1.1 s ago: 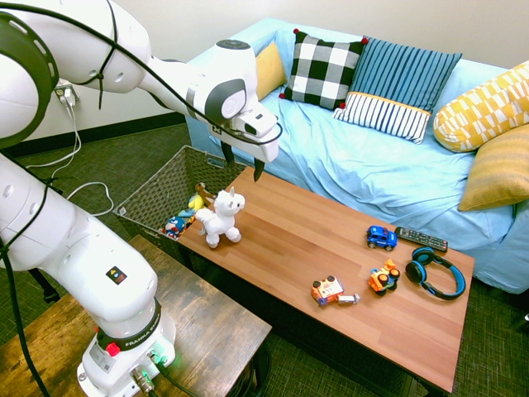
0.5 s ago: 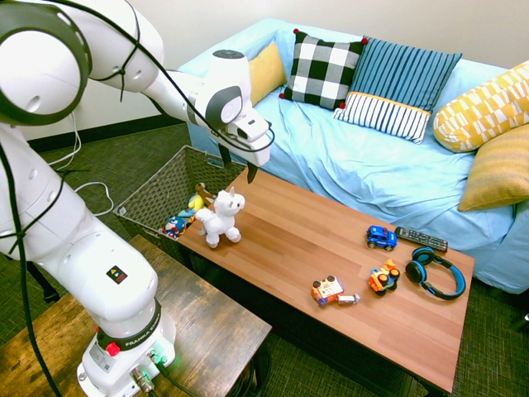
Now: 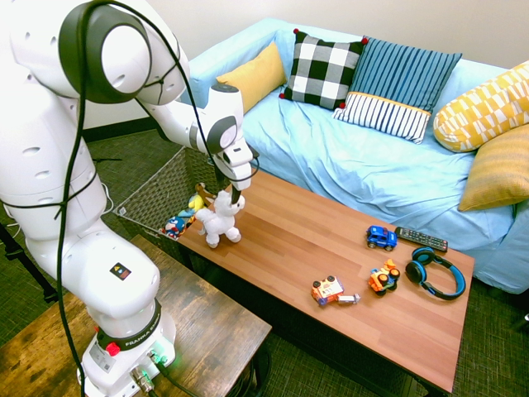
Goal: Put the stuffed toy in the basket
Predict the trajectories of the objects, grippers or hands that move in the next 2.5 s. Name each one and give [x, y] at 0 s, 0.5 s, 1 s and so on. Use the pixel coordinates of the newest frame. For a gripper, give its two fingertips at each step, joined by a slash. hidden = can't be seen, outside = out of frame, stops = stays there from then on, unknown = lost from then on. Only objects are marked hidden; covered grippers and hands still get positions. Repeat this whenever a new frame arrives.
white stuffed unicorn: [221, 218] [219, 212] [218, 206] [216, 200] [204, 193] [192, 185]
gripper: [235, 202]/[224, 187] [239, 212]/[229, 197] [238, 214]/[230, 201] [233, 189]/[229, 184] [215, 152]/[209, 149] [194, 165]/[189, 163]

